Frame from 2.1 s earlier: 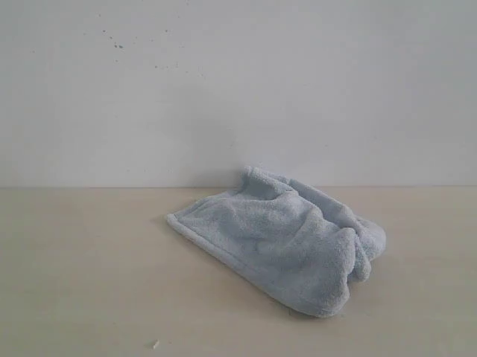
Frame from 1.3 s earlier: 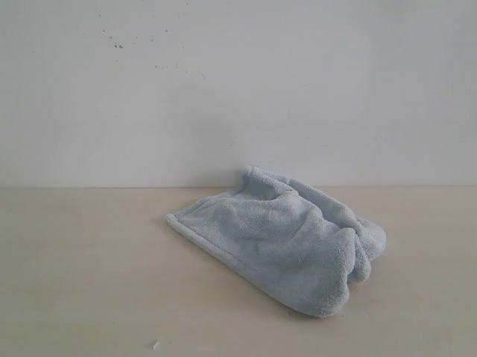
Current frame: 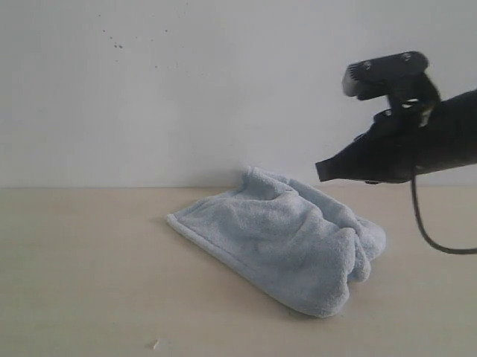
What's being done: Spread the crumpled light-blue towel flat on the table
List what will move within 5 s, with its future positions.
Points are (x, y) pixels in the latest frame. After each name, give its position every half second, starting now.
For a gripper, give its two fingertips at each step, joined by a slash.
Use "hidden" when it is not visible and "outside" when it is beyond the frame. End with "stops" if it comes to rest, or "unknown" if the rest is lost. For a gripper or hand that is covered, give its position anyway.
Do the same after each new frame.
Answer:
light-blue towel: (283, 242) (282, 243) (260, 274) (250, 293) (250, 297) (238, 304) (206, 320) (184, 332) (180, 329) stops
robot's left gripper: outside (65, 196)/(100, 194) (46, 201)/(83, 200) (44, 213)/(81, 216) (85, 243)/(121, 249) (87, 242)/(122, 247) (86, 244)/(122, 251) (46, 210)/(84, 216) (17, 262)/(55, 265) outside/(25, 290) (42, 286)/(76, 280)
robot's right gripper: (347, 168)/(347, 168) (301, 246)/(301, 246) outside (253, 268)/(254, 268) (220, 266)/(220, 266) (211, 289)/(211, 289) outside outside (158, 333)/(158, 333) (213, 302)/(213, 302) (214, 302)/(214, 302)

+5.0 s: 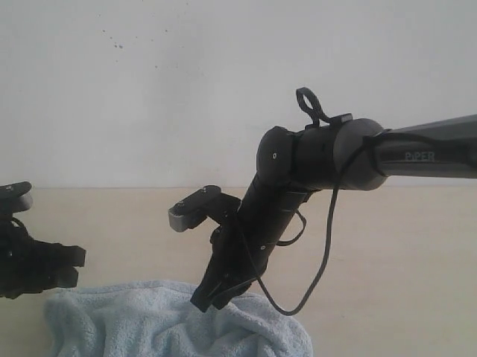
light-blue towel: (179, 329) (179, 329) (179, 329) (179, 329) (179, 329) (179, 329) (179, 329) (179, 329) (176, 328) (144, 292) (105, 291)
robot's left gripper: (42, 286)/(76, 280) (27, 291)/(59, 281) (51, 317)/(81, 305) (58, 303)/(81, 295) (83, 296)/(89, 295) (67, 206)/(73, 205) (39, 246)/(70, 243) (45, 318)/(81, 311) (77, 321)/(101, 312) (72, 206)/(75, 206) outside
robot's right gripper: (214, 302)/(214, 302) (214, 303)/(215, 303) (214, 301)/(214, 301) (213, 301)/(213, 301) (210, 282)/(210, 282) (243, 237)/(243, 237) (272, 219)/(272, 219) (266, 216)/(267, 216) (266, 215)/(266, 215) (267, 217)/(267, 217) (270, 230)/(271, 230)

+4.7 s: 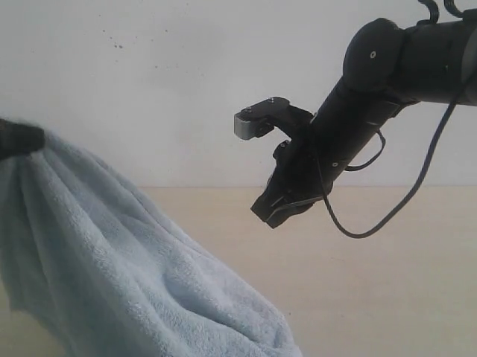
light-blue towel: (123, 268) (93, 306) (67, 305) (66, 319) (65, 334) (63, 348) (75, 346) (89, 337) (113, 337) (136, 342) (142, 342)
robot's left gripper: (36, 138)/(39, 138) outside outside stops
robot's right gripper: (268, 219)/(268, 219) (270, 263)/(270, 263) (224, 293)/(242, 278) (150, 354)/(171, 324) outside/(138, 325) outside/(130, 332) outside (202, 342)/(204, 340) (303, 262)/(307, 259) (174, 310)/(184, 284) outside/(185, 332)

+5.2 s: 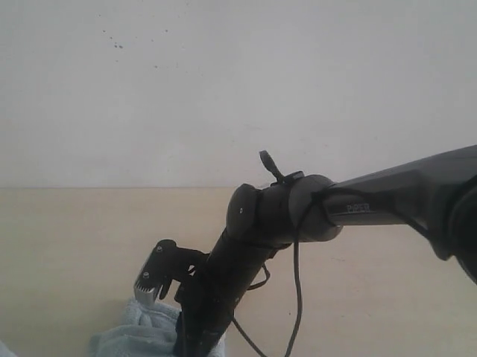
light-blue towel: (142, 342) (171, 335) (201, 327) (262, 339) (287, 344) stops
robot's right gripper: (179, 356)/(182, 345) (273, 270)/(275, 267) (365, 275)/(367, 273) (398, 342)/(413, 334) (357, 284)/(382, 269) (332, 303)/(354, 280) (325, 313)/(346, 292) (327, 325)/(342, 310) (328, 321)/(340, 310) (321, 311)/(338, 294) (310, 302)/(332, 281)

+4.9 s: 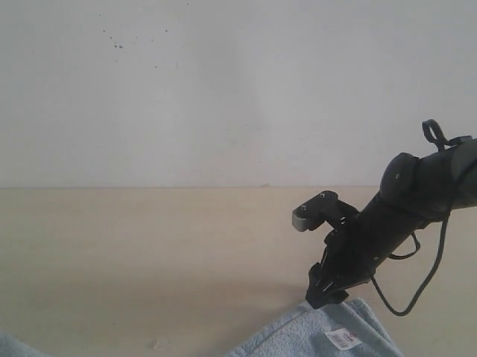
light-blue towel: (287, 344) (302, 344) (298, 338) (262, 312) (247, 334) (234, 336) (231, 336) (231, 336) (234, 333) (239, 327) (240, 304)
robot's right gripper: (310, 303)/(332, 281) (313, 304)/(329, 287) (316, 311)/(328, 298) (333, 216)/(339, 211) (451, 120)/(462, 113) (336, 222)/(356, 208) (246, 253)/(263, 235) (232, 283)/(252, 260) (228, 303)/(248, 280) (238, 292)/(239, 291) (324, 182)/(325, 182)

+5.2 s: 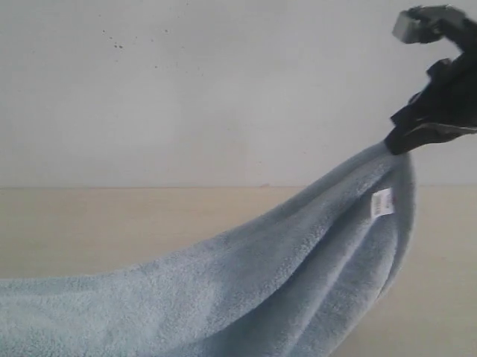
light-blue towel: (238, 290) (255, 290) (261, 294) (256, 297) (248, 296) (239, 294) (235, 294) (235, 294) (235, 294) (236, 295) (240, 297)
robot's left gripper: outside outside outside outside outside/(14, 196) outside outside outside outside outside outside
robot's right gripper: (390, 144)/(392, 144) outside outside outside (396, 161)/(398, 160) (378, 157)/(406, 144) (418, 227)/(418, 227) (430, 297)/(430, 297) (424, 315)/(424, 315) (439, 342)/(439, 341) outside

